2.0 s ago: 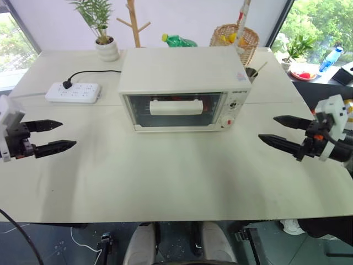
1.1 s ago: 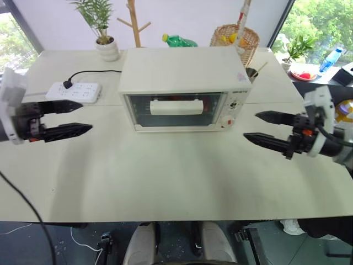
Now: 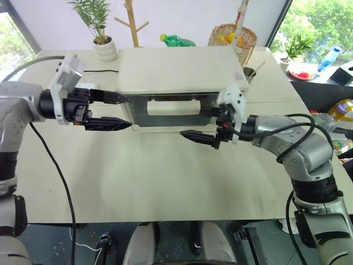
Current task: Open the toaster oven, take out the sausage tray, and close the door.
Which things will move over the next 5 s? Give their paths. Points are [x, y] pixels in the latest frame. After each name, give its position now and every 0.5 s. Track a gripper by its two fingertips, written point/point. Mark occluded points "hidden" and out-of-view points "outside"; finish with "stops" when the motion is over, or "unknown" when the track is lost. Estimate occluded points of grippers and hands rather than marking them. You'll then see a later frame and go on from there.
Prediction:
glass oven door with white handle: [173, 112] [172, 118] [173, 124] [173, 130] [174, 144] [174, 152] [174, 152] [174, 152] [174, 152] [174, 152] [176, 155]
ribbed metal baking tray: [174, 99] [174, 99] [174, 99] [174, 99] [174, 99] [174, 99] [174, 99] [174, 99] [170, 97] [173, 98] [176, 109]
red sausage: [157, 94] [157, 94] [157, 94] [157, 94] [157, 94] [157, 94] [157, 94] [157, 94] [152, 92] [154, 93] [156, 102]
red sausage: [176, 101] [176, 101] [176, 101] [176, 101] [176, 101] [176, 101] [176, 101] [176, 101] [173, 98] [175, 100] [178, 109]
left gripper: [130, 100]/[132, 124] [133, 106]/[134, 124] [139, 113]/[138, 123] [145, 120]/[142, 123] [149, 140]/[147, 142] [149, 145]/[146, 147] [134, 124]/[132, 127] [136, 124]/[134, 127] [136, 121]/[134, 124] [138, 116]/[136, 119] [141, 113]/[139, 115]
right gripper: [193, 111]/[180, 132] [196, 119]/[183, 142] [200, 130]/[189, 153] [205, 141]/[194, 165] [220, 127]/[205, 151] [218, 112]/[203, 135] [190, 103]/[183, 128] [183, 102]/[181, 117] [180, 102]/[180, 107] [184, 104]/[184, 108] [188, 115]/[188, 118]

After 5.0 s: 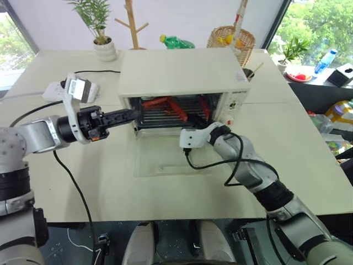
ribbed metal baking tray: [176, 109] [180, 121] [186, 140] [193, 146] [197, 144] [193, 141] [188, 143] [190, 141] [177, 144] [146, 154] [116, 161]
red sausage: [156, 102] [159, 113] [164, 129] [167, 133] [170, 131] [165, 127] [161, 129] [162, 129] [152, 136] [123, 147] [93, 156]
red sausage: [178, 109] [181, 121] [189, 138] [196, 143] [201, 142] [197, 138] [193, 139] [194, 138] [182, 143] [155, 150] [128, 156]
dark red sausage: [205, 108] [211, 120] [216, 132] [222, 133] [227, 129] [224, 126] [220, 127] [222, 126] [211, 131] [184, 135] [157, 136]
left gripper: [141, 113]/[139, 115] [143, 114]/[141, 116] [135, 129]/[133, 131] [130, 138]/[129, 141] [137, 151]/[137, 157] [162, 150]/[155, 160] [175, 148]/[166, 154] [171, 146]/[166, 150] [158, 151]/[155, 155] [130, 160]/[127, 165] [101, 166]/[98, 170]
right gripper: [188, 115]/[188, 118] [194, 127]/[193, 130] [202, 142]/[202, 145] [210, 144]/[210, 148] [215, 142]/[215, 146] [211, 139]/[211, 143] [206, 140]/[206, 144] [206, 139]/[206, 144] [213, 137]/[211, 152] [228, 142]/[224, 157] [236, 145]/[233, 156]

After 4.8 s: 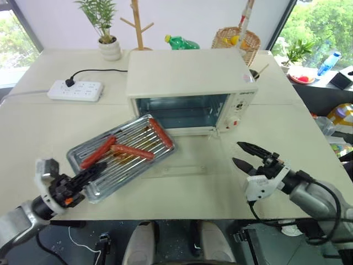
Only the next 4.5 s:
glass oven door with white handle: [183, 155] [183, 155] [183, 155] [180, 155] [179, 135] [180, 117] [180, 114] stops
ribbed metal baking tray: [122, 158] [107, 166] [95, 176] [79, 169] [59, 163] [67, 171] [119, 167] [160, 163] [173, 166] [174, 169]
red sausage: [99, 152] [85, 162] [74, 174] [57, 170] [38, 165] [47, 170] [99, 159] [144, 151] [158, 155] [159, 161]
red sausage: [133, 151] [120, 163] [110, 172] [95, 165] [76, 159] [83, 166] [128, 167] [166, 169] [179, 173] [181, 173]
dark red sausage: [161, 133] [151, 141] [141, 147] [124, 139] [106, 132] [114, 142] [162, 154] [200, 166] [208, 172] [207, 172]
left gripper: [107, 163]/[105, 168] [91, 169]/[89, 174] [80, 181]/[79, 187] [65, 176]/[63, 182] [46, 171]/[44, 177] [53, 176]/[51, 182] [100, 165]/[98, 170] [142, 156]/[139, 159] [156, 158]/[153, 161] [147, 159]/[142, 166]
right gripper: [237, 142]/[232, 158] [235, 150]/[234, 152] [230, 151]/[230, 154] [222, 152]/[222, 155] [216, 142]/[216, 145] [215, 134]/[215, 136] [224, 145]/[224, 147] [235, 159]/[235, 162] [241, 160]/[239, 163] [239, 162]/[238, 164]

